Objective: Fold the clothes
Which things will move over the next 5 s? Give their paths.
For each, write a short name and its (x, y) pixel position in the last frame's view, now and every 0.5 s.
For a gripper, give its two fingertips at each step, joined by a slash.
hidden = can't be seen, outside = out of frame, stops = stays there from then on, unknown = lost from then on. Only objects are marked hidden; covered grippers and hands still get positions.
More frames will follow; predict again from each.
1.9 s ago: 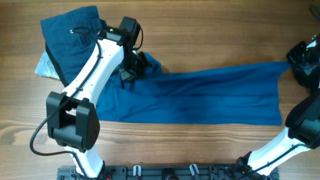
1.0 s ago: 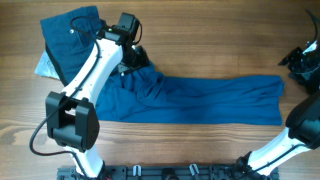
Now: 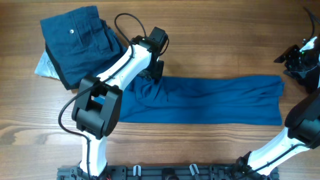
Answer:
blue shirt: (186, 99) (186, 99) (186, 99) (186, 99) (185, 99) (183, 99) (181, 97) (179, 95) (177, 94) stops
robot's left gripper: (151, 76)/(151, 76) (126, 82)/(126, 82) (114, 94)/(128, 93) (120, 80)/(130, 77) (131, 76)/(131, 76) (122, 77)/(128, 75) (130, 78)/(133, 77) (118, 71)/(118, 71) (114, 70)/(118, 68) stops
robot's right gripper: (275, 61)/(284, 71) (275, 61)/(284, 71) (276, 61)/(284, 70) (276, 61)/(284, 70) (276, 61)/(285, 71) (276, 77)/(288, 90) (267, 84)/(276, 93) (275, 91)/(275, 91) (277, 87)/(287, 100) (261, 86)/(270, 94) (265, 101)/(266, 101)

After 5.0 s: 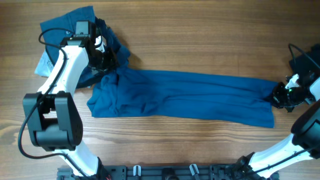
blue shirt: (176, 95) (218, 95) (205, 95) (191, 95) (188, 95) (188, 95) (188, 95) (189, 95) (191, 94) (182, 93) (173, 93)
robot's left gripper: (114, 69)/(119, 66) (116, 55)/(124, 50) (116, 56)/(124, 51) (116, 58)/(125, 53) (115, 59)/(125, 53) (115, 60)/(125, 54) (108, 76)/(123, 67) (126, 98)/(143, 90) (138, 98)/(152, 95) (144, 99)/(145, 99) (146, 73)/(147, 73)
robot's right gripper: (265, 101)/(266, 101) (313, 81)/(313, 81) (262, 73)/(263, 73) (206, 79)/(214, 80) (236, 78)/(237, 79) (203, 88)/(203, 88) (196, 104)/(196, 104) (205, 70)/(206, 70) (210, 69)/(211, 69) (210, 68)/(212, 68) (210, 66)/(213, 66)

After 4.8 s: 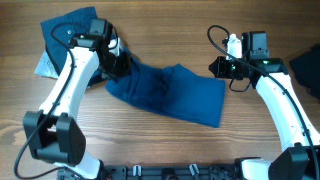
blue shirt: (167, 91) (182, 96) (191, 100) (191, 97) (189, 94) (189, 94) (189, 94) (165, 82) (125, 64) (85, 45) (68, 38)
robot's left gripper: (130, 75)/(130, 75) (184, 76)/(184, 76) (193, 90)/(215, 96) (177, 91)/(177, 91) (170, 117)/(170, 117) (148, 84)/(170, 81) (175, 92)/(176, 92) (131, 32)/(132, 31) (48, 67)/(56, 54) (38, 73)/(53, 55) (45, 80)/(80, 74)
robot's right gripper: (210, 67)/(212, 67) (228, 68)/(231, 70) (231, 68)/(240, 73) (216, 75)/(225, 79) (201, 80)/(209, 81) (209, 101)/(209, 101) (209, 101)/(209, 101) (209, 71)/(212, 72) (211, 68)/(213, 69) (211, 66)/(214, 68) (210, 36)/(233, 28)

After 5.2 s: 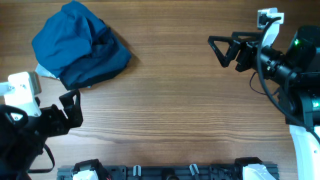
robot's left gripper: (41, 97)/(78, 91) (37, 101)/(75, 95) (37, 102)/(75, 95) (37, 102)/(75, 95) (37, 102)/(75, 95) (36, 102)/(75, 95) (36, 102)/(75, 95) (35, 95)/(74, 88) (62, 75)/(94, 75) (83, 99)/(110, 102) (90, 93)/(116, 98)
robot's right gripper: (211, 38)/(231, 35) (220, 21)/(215, 53) (228, 66)/(226, 98) (280, 60)/(303, 78) (224, 94)/(254, 87) (217, 98)/(242, 94) stops

